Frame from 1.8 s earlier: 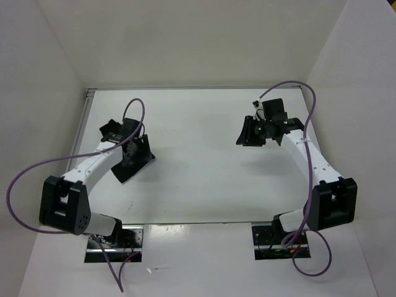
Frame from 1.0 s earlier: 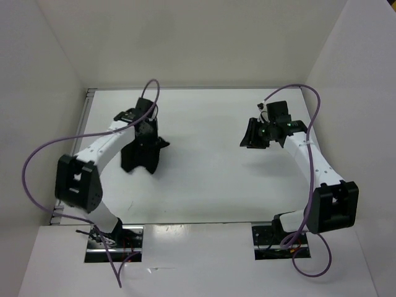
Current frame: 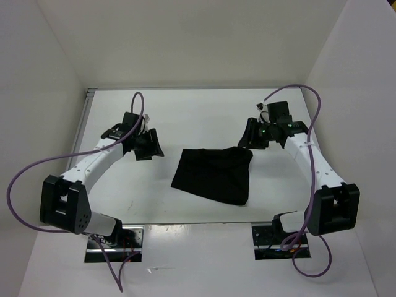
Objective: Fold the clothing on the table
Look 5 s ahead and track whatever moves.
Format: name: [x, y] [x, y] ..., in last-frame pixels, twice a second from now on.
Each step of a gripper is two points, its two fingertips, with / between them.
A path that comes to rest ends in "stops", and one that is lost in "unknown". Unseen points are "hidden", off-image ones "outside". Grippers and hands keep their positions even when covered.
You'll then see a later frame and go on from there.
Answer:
black skirt: [215, 174] [215, 174] [215, 174] [215, 173] [214, 170] [214, 167] [208, 160] stops
robot's left gripper: [153, 158]/[164, 155] [184, 163]/[189, 163] [193, 161]/[199, 161] [191, 154]/[197, 156] [196, 155]/[198, 156] [199, 136]/[199, 136] [179, 116]/[189, 115] [178, 127]/[187, 127] [177, 122]/[186, 122] [176, 128]/[184, 128] [185, 128]/[185, 128]
robot's right gripper: [239, 145]/[245, 146] [245, 151]/[247, 151] [246, 153]/[249, 154] [246, 153]/[249, 154] [245, 153]/[248, 154] [245, 153]/[248, 154] [245, 150]/[249, 152] [239, 131]/[245, 134] [240, 134]/[246, 136] [240, 129]/[246, 132] [240, 129]/[245, 131]

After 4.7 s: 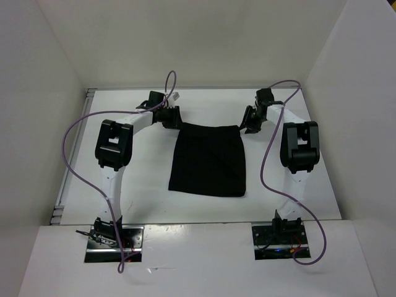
black skirt: [209, 161] [209, 161] [209, 161] [209, 161] [209, 161] [207, 161] [209, 143] [208, 127] [204, 137] [200, 147] [198, 152]
robot's left gripper: [182, 128]/[185, 128] [185, 128]/[185, 128] [184, 128]/[184, 128] [184, 128]/[184, 128] [184, 129]/[184, 129] [183, 129]/[183, 129] [178, 118]/[178, 118] [180, 62]/[180, 62] [176, 115]/[176, 115] [163, 107]/[163, 107] [173, 115]/[173, 115]
robot's right gripper: [239, 130]/[245, 132] [240, 128]/[245, 131] [239, 128]/[244, 131] [239, 124]/[244, 127] [237, 133]/[241, 135] [231, 134]/[231, 134] [240, 119]/[240, 119] [249, 66]/[249, 66] [239, 119]/[239, 119] [239, 110]/[239, 110] [230, 118]/[230, 118]

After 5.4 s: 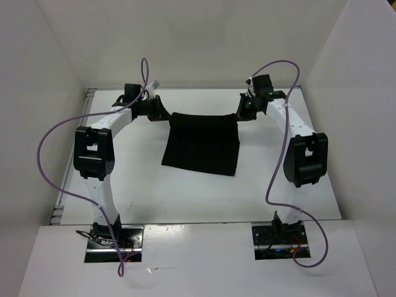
black skirt: [202, 144] [202, 155] [204, 159] [207, 163] [207, 163] [207, 163] [207, 164] [206, 165] [206, 166] [206, 166] [207, 162]
robot's left gripper: [172, 118]/[172, 118] [171, 136]/[171, 136] [169, 140]/[169, 140] [158, 154]/[163, 152] [186, 123]/[186, 123] [196, 144]/[196, 144] [194, 151]/[194, 151] [194, 150]/[194, 150] [193, 148]/[193, 148] [185, 153]/[185, 153] [183, 158]/[183, 158]
robot's right gripper: [234, 120]/[234, 120] [237, 144]/[237, 144] [234, 151]/[234, 151] [234, 161]/[240, 163] [223, 151]/[223, 151] [212, 154]/[212, 154] [207, 156]/[207, 156] [202, 163]/[202, 163] [206, 156]/[206, 156] [221, 167]/[221, 167] [230, 160]/[230, 160]

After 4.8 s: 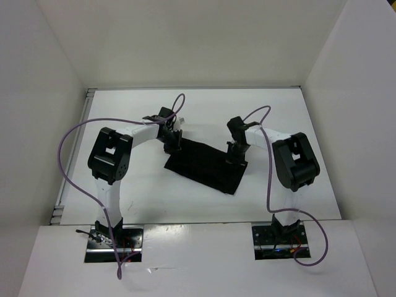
black skirt: [206, 166] [207, 157] [208, 153] [208, 153] [208, 153] [208, 153] [208, 153] [208, 154] [209, 155] stops
robot's left gripper: [183, 158]/[183, 158] [184, 155]/[184, 155] [185, 148]/[185, 148] [187, 170]/[187, 170] [186, 168]/[186, 168] [183, 166]/[183, 166] [180, 169]/[180, 169] [189, 146]/[189, 146] [182, 168]/[182, 168] [181, 165]/[181, 165] [181, 146]/[181, 146]
robot's right gripper: [228, 171]/[228, 171] [229, 142]/[235, 143] [232, 143]/[233, 143] [221, 164]/[221, 164] [226, 164]/[226, 164] [235, 159]/[235, 159] [240, 162]/[240, 162] [225, 145]/[225, 145] [232, 165]/[232, 165] [243, 143]/[252, 147] [252, 147]/[261, 153]

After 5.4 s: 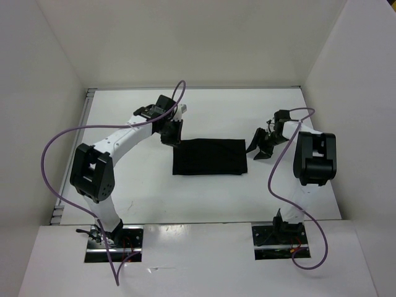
black skirt: [210, 157] [207, 157] [205, 157] [202, 156] [196, 155] [194, 154] [191, 155] [188, 155] [186, 157] stops
robot's left gripper: [181, 148]/[181, 148] [188, 152]/[188, 152] [207, 138]/[207, 138] [207, 141]/[207, 141] [207, 141]/[207, 141] [168, 138]/[168, 138] [169, 157]/[169, 157] [172, 157]/[172, 157] [170, 160]/[170, 160] [156, 141]/[156, 141] [172, 133]/[172, 133]
robot's right gripper: [246, 153]/[254, 158] [240, 159]/[240, 159] [238, 160]/[238, 160] [237, 160]/[237, 160] [215, 136]/[215, 136] [211, 136]/[211, 136] [195, 140]/[195, 140] [183, 149]/[183, 149] [176, 150]/[176, 150] [165, 149]/[168, 150] [187, 128]/[187, 128]

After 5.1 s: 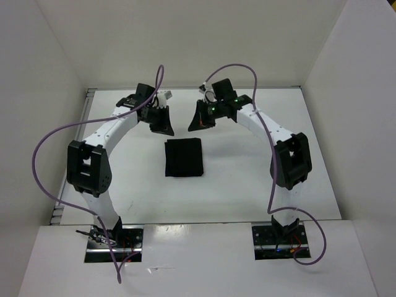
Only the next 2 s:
robot's left gripper: [173, 134]/[173, 134] [169, 148]/[169, 148] [167, 149]/[167, 149] [164, 139]/[170, 138] [153, 141]/[162, 141]
robot's right gripper: [188, 130]/[188, 130] [177, 155]/[177, 155] [169, 168]/[169, 168] [172, 160]/[172, 160] [220, 129]/[235, 134]

